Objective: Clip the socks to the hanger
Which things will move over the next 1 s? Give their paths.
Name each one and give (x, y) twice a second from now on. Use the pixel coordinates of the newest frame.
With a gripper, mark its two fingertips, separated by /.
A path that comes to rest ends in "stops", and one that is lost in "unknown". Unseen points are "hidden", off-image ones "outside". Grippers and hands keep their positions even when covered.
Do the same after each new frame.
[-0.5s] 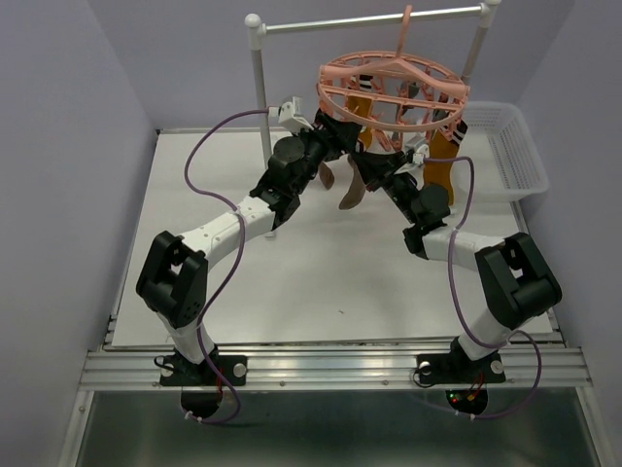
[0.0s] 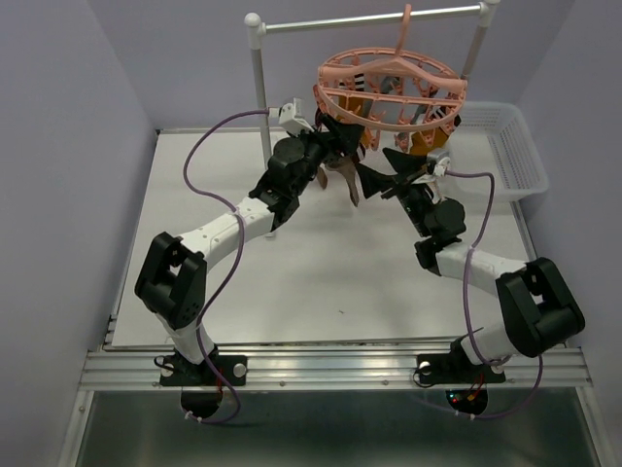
robot's left gripper: (338, 132)/(362, 126) (311, 168)/(339, 166) (236, 183)/(265, 168)
robot's right gripper: (357, 161)/(382, 148) (395, 175)/(425, 180) (468, 212)/(493, 237)

